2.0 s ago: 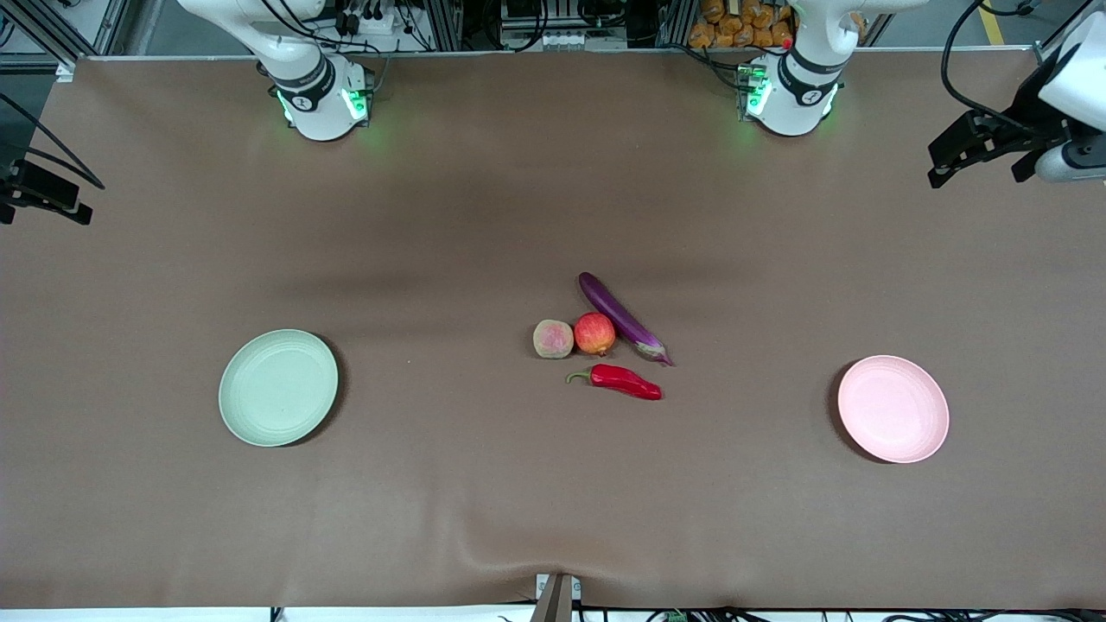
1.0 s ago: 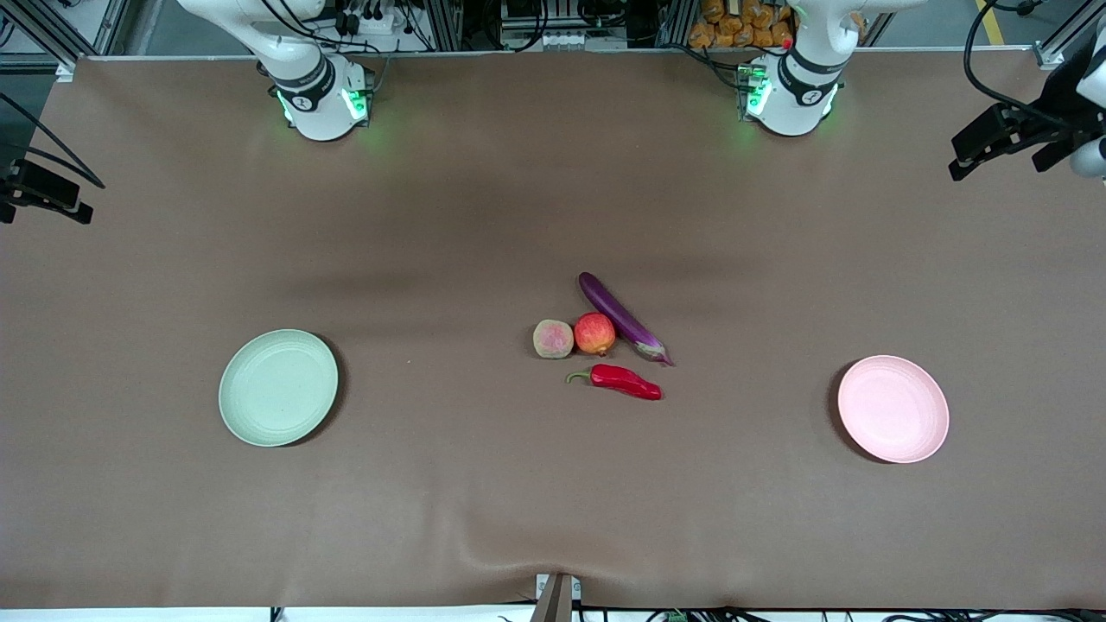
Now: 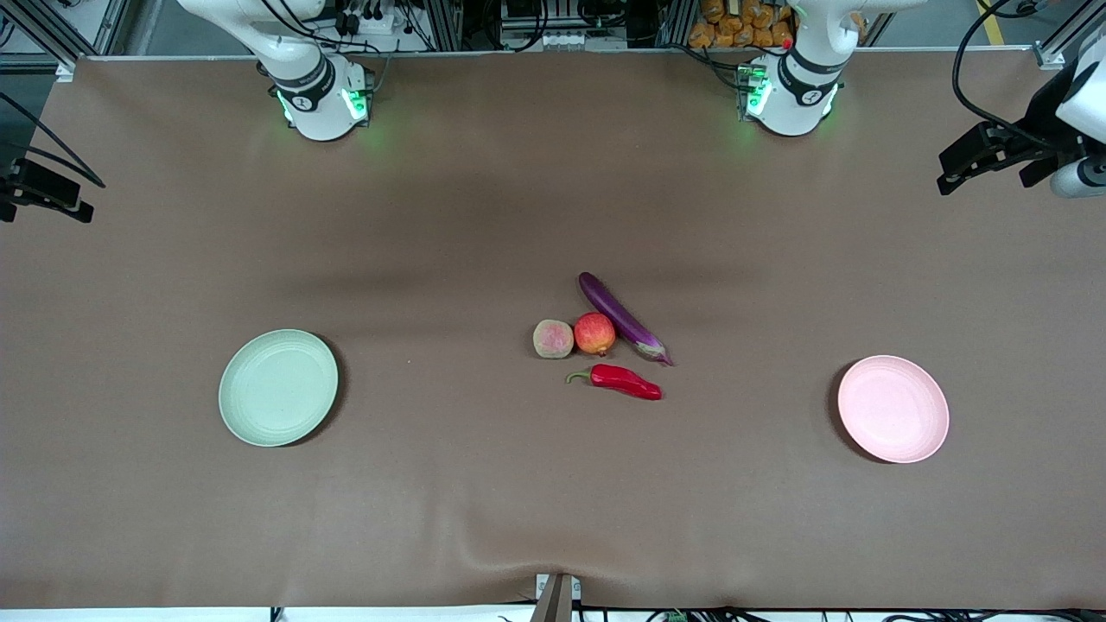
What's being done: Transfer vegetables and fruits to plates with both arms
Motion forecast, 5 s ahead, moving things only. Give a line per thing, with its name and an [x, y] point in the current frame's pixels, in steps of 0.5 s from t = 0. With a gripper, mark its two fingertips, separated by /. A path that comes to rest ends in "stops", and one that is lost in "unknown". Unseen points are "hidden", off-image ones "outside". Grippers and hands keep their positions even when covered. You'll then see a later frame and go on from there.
red chili pepper: [620, 380] [620, 380] [620, 380] [620, 380] [620, 380] [620, 380] [627, 385] [668, 413] [719, 434] [784, 434] [836, 422]
robot's left gripper: [943, 190]/[1018, 182] [938, 190]/[1013, 183] [896, 243]/[966, 239] [741, 347]/[796, 334] [647, 396]/[683, 365] [612, 400]/[638, 363] [612, 397]/[634, 364] [629, 406]/[638, 395] [728, 448]/[738, 438] [786, 446]/[798, 437] [835, 428]/[849, 422]
robot's right gripper: [19, 217]/[90, 217] [19, 217]/[90, 217] [19, 216]/[91, 217] [20, 217]/[91, 217] [18, 216]/[89, 217] [17, 216]/[88, 216] [17, 215]/[88, 216] [19, 217]/[90, 218] [38, 236]/[106, 236] [135, 288]/[191, 296] [286, 323]/[332, 348]

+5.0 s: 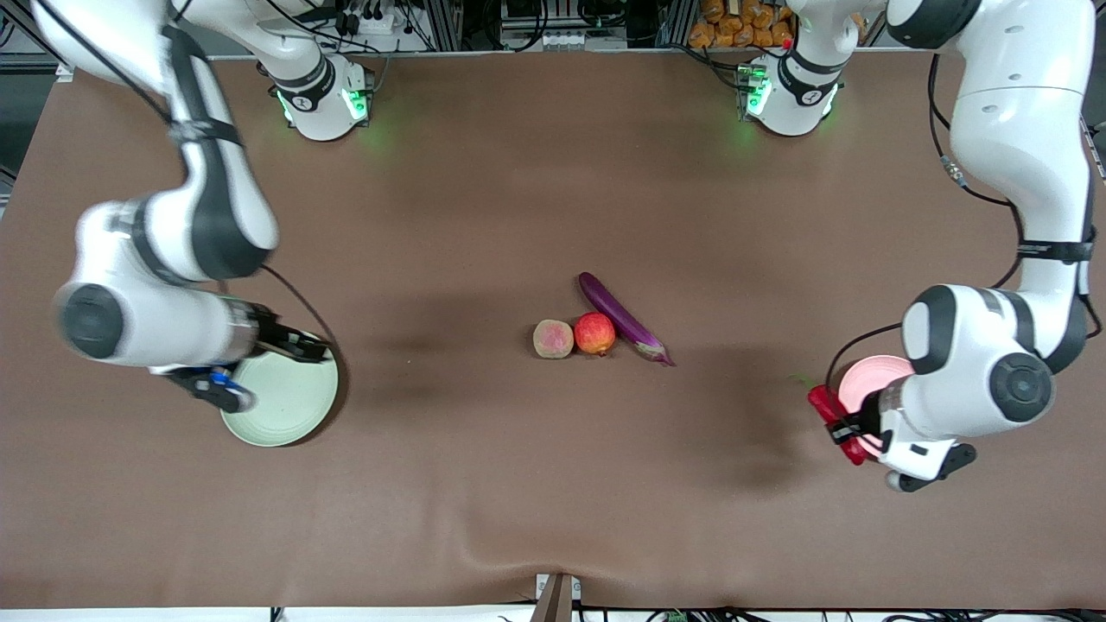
red chili pepper: [835, 423] [878, 399] [881, 396] [873, 399] [869, 402] [866, 406] stops
pale pink peach: [553, 339] [553, 339] [553, 339] [553, 339] [552, 341] [550, 343] [521, 346] [422, 353] [295, 363] [271, 365] [275, 365]
robot's left gripper: [833, 429]/[846, 422] [876, 406]/[889, 401] [877, 403]/[890, 398] [868, 406]/[888, 398] [836, 418]/[875, 401] [849, 409]/[894, 393] [868, 380]/[922, 367] [883, 323]/[946, 310] [898, 318]/[963, 304] [905, 301]/[977, 292] [890, 268]/[967, 264]
robot's right gripper: [281, 322]/[327, 346] [407, 331]/[435, 368] [470, 339]/[486, 383] [511, 327]/[522, 371] [537, 322]/[548, 364] [543, 323]/[552, 358] [515, 329]/[527, 360] [389, 340]/[415, 364] [261, 364]/[294, 377] [250, 366]/[281, 376] [244, 361]/[288, 374]

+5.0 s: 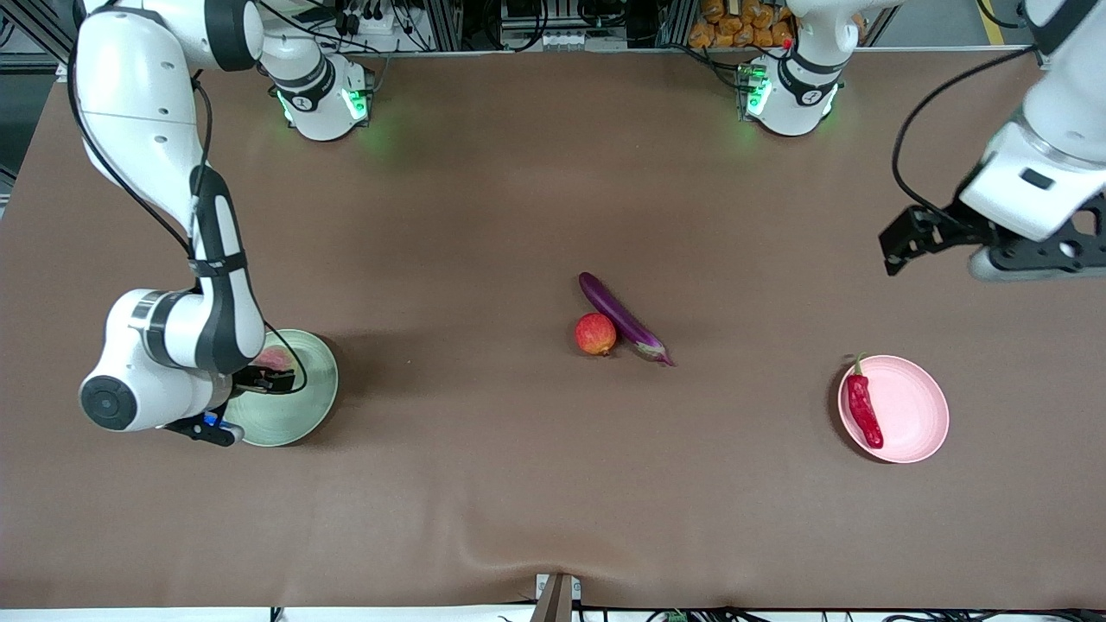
purple eggplant: [622, 318] [622, 318] [622, 318] [622, 318] [622, 318] [622, 318] [622, 321] [683, 325] [797, 342] [879, 365] [893, 380]
robot's left gripper: [891, 270]/[969, 266] [840, 247]/[915, 242] [718, 277]/[777, 266] [661, 315]/[705, 292] [632, 339]/[662, 307] [632, 348]/[658, 315] [636, 343]/[646, 331] [687, 359]/[700, 348] [809, 378]/[825, 371] [883, 397]/[900, 393] [895, 411]/[910, 408]
robot's right gripper: [244, 361]/[289, 374] [246, 361]/[291, 375] [310, 341]/[352, 366] [342, 332]/[380, 362] [342, 331]/[379, 363] [364, 325]/[400, 360] [378, 324]/[413, 360] [412, 325]/[442, 365] [492, 325]/[512, 369] [556, 315]/[572, 357] [579, 306]/[601, 344]

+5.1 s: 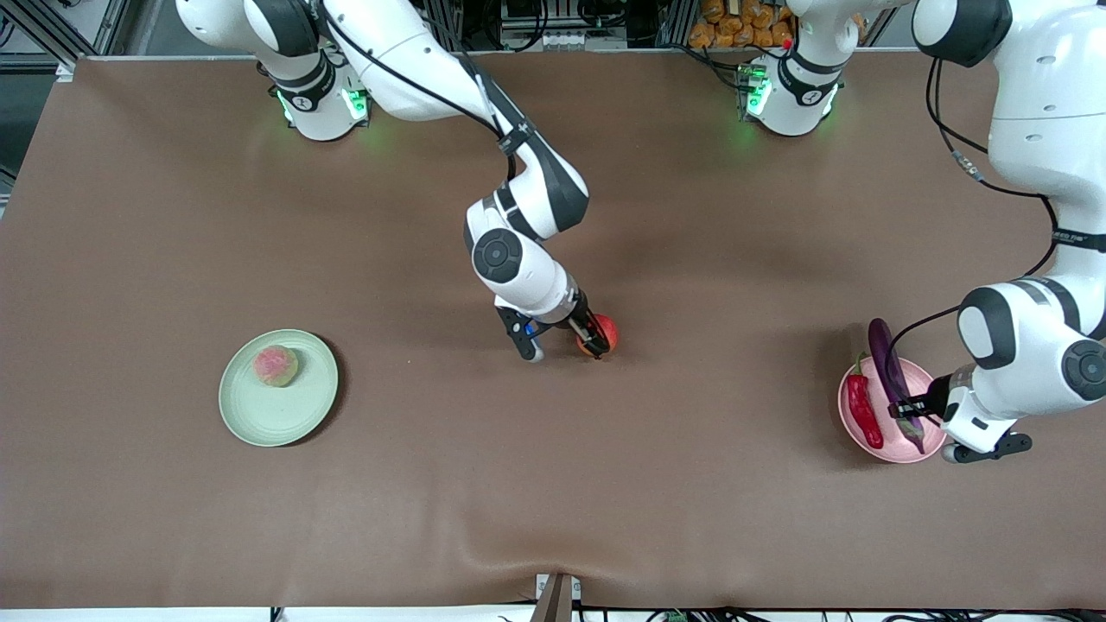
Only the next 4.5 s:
red pomegranate: [596, 335] [596, 335] [594, 338] [596, 339] [564, 350] [469, 369] [305, 380] [279, 386] [297, 387] [299, 387]
robot's left gripper: [893, 412]/[908, 409] [897, 425]/[929, 420] [908, 413]/[955, 407] [962, 365]/[1027, 364] [955, 291]/[1030, 294] [957, 238]/[1032, 237] [945, 212]/[1018, 209] [936, 194]/[1008, 192] [944, 193]/[1017, 189] [948, 193]/[1021, 189]
robot's right gripper: [580, 307]/[603, 343] [571, 318]/[604, 344] [566, 331]/[606, 350] [577, 328]/[616, 343] [557, 338]/[590, 355] [449, 356]/[486, 373] [288, 378]/[328, 390] [267, 385]/[304, 396] [274, 385]/[313, 397] [263, 375]/[308, 388]

